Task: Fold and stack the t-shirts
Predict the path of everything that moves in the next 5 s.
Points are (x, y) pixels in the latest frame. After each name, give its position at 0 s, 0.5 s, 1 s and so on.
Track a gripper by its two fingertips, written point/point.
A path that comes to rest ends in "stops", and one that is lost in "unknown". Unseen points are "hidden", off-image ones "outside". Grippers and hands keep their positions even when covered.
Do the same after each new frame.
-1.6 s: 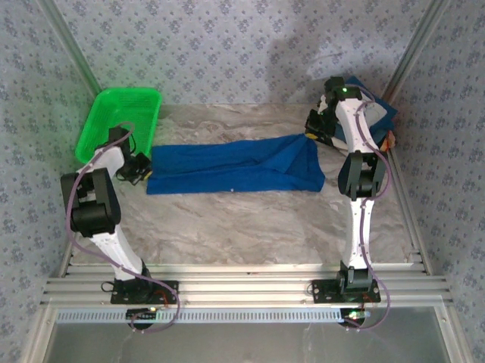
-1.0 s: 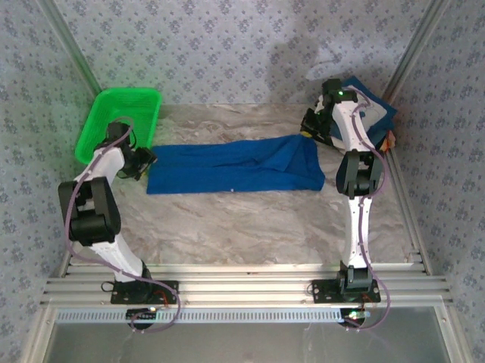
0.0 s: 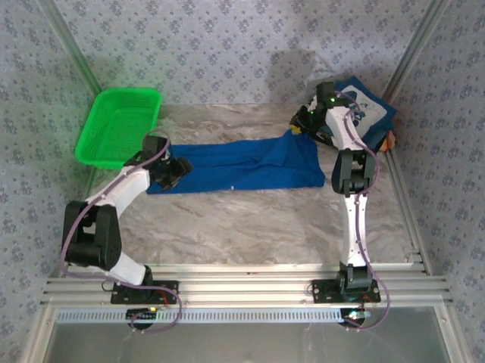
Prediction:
blue t-shirt with lettered print: (238, 165) (237, 165) (236, 165) (233, 171) (233, 179) (233, 180) (234, 182) (234, 188) (233, 192) stops
robot's left gripper: (177, 180)/(188, 170) (180, 187)/(191, 177) (175, 187)/(186, 177) (167, 191)/(178, 182) (166, 202)/(177, 193) (169, 203)/(181, 195) (168, 205)/(180, 197) (166, 208)/(178, 200) (172, 204)/(186, 194) (162, 161)/(184, 150) (149, 144)/(176, 141)
robot's right gripper: (291, 126)/(293, 128) (300, 135)/(311, 143) (304, 165)/(314, 173) (310, 183)/(317, 186) (321, 196)/(329, 200) (309, 190)/(316, 194) (310, 197)/(312, 198) (321, 207)/(322, 207) (322, 200)/(332, 206) (278, 190)/(289, 195) (274, 192)/(282, 197)

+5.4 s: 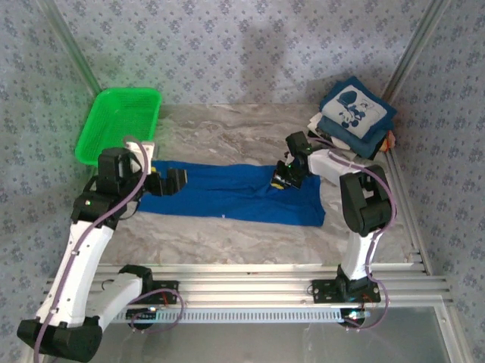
blue t-shirt with lettered print: (233, 192) (233, 192) (233, 191) (233, 191) (233, 191) (233, 191) (233, 191) (233, 191) (229, 187) (225, 182) (221, 178)
robot's left gripper: (156, 170)/(183, 173) (176, 190)/(200, 200) (179, 195)/(202, 205) (179, 195)/(204, 202) (173, 185)/(199, 191) (163, 182)/(190, 188) (147, 182)/(176, 181) (154, 184)/(180, 178) (170, 184)/(184, 181) (165, 199)/(180, 194) (167, 211)/(183, 203)
robot's right gripper: (273, 185)/(274, 185) (261, 173)/(261, 173) (250, 167)/(257, 172) (257, 150)/(266, 156) (260, 175)/(260, 176) (246, 167)/(251, 170) (287, 141)/(298, 151) (297, 191)/(310, 203) (288, 201)/(298, 209) (284, 182)/(295, 190) (278, 155)/(287, 163)

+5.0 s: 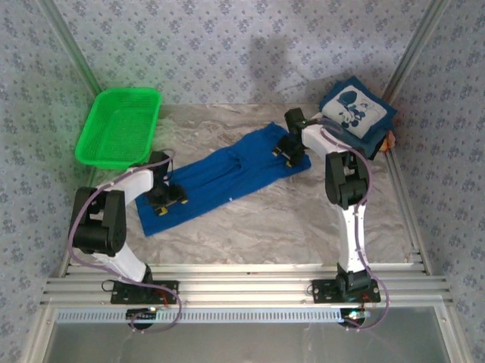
blue t-shirt with lettered print: (221, 178) (216, 172) (212, 168) (215, 169) (228, 174) (240, 179) (246, 181) stops
robot's left gripper: (167, 211)/(183, 202) (175, 191)/(196, 181) (166, 181)/(187, 172) (168, 202)/(187, 194) (189, 214)/(208, 207) (224, 225)/(243, 216) (218, 227)/(240, 217) (191, 249)/(208, 238) (197, 247)/(212, 238) (197, 248)/(212, 240) (205, 238)/(214, 235)
robot's right gripper: (278, 156)/(288, 164) (261, 122)/(269, 132) (269, 107)/(280, 119) (260, 137)/(273, 147) (274, 130)/(288, 142) (287, 142)/(301, 154) (289, 182)/(307, 193) (266, 244)/(282, 252) (255, 247)/(270, 253) stops

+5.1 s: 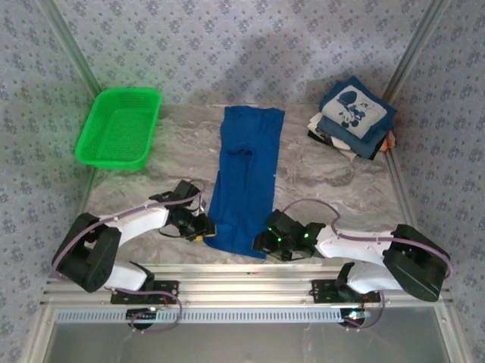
blue t-shirt with lettered print: (246, 181) (246, 181) (245, 183) (243, 187) (244, 174) (244, 166) (245, 162) stops
robot's left gripper: (206, 236)/(213, 234) (208, 238)/(208, 238) (211, 242)/(211, 242) (205, 252)/(205, 252) (207, 215)/(207, 215) (211, 181)/(211, 181) (214, 161)/(214, 161) (218, 157)/(218, 157) (217, 130)/(227, 122) (218, 144)/(222, 141) (225, 167)/(226, 166)
robot's right gripper: (256, 247)/(268, 253) (263, 252)/(267, 254) (260, 252)/(261, 252) (259, 257)/(260, 257) (266, 224)/(266, 224) (272, 188)/(273, 189) (274, 165)/(275, 165) (276, 164)/(276, 164) (279, 135)/(286, 143) (274, 154)/(275, 155) (258, 172)/(259, 172)

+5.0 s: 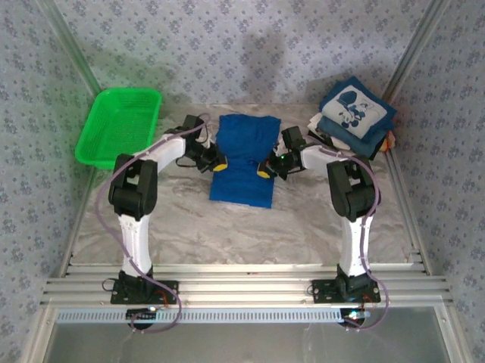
blue t-shirt with lettered print: (245, 161) (245, 159) (246, 157) (246, 155) (246, 155) (247, 155) (241, 169) (235, 191) (230, 198) (226, 189) (225, 182)
robot's left gripper: (225, 167)/(226, 166) (229, 148)/(234, 144) (221, 137)/(232, 129) (205, 188)/(218, 179) (206, 193)/(218, 184) (214, 190)/(220, 185) (215, 202)/(215, 201) (205, 229)/(206, 229) (198, 233)/(198, 233) (193, 213)/(193, 213) (191, 187)/(191, 187)
robot's right gripper: (258, 172)/(259, 173) (259, 149)/(260, 150) (267, 142)/(274, 148) (261, 193)/(272, 201) (260, 193)/(271, 201) (262, 195)/(265, 198) (262, 198)/(262, 199) (262, 236)/(262, 236) (256, 237)/(256, 237) (253, 212)/(253, 212) (251, 183)/(251, 183)

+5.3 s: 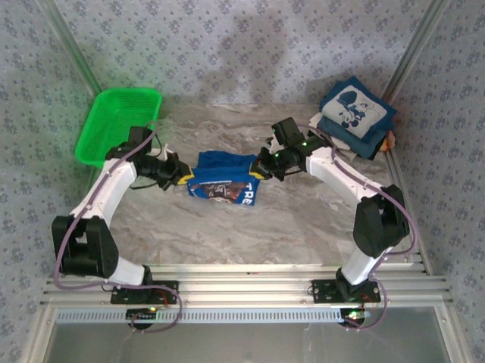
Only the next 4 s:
robot's left gripper: (192, 177)/(192, 177) (197, 163)/(197, 163) (202, 158)/(202, 158) (190, 132)/(199, 122) (198, 150)/(209, 142) (201, 159)/(213, 155) (204, 158)/(215, 156) (206, 153)/(206, 153) (188, 166)/(191, 165)
robot's right gripper: (252, 173)/(252, 173) (257, 169)/(257, 169) (260, 165)/(260, 166) (270, 143)/(278, 152) (259, 161)/(269, 168) (249, 169)/(259, 174) (247, 171)/(256, 176) (248, 171)/(257, 176) (239, 165)/(248, 170)

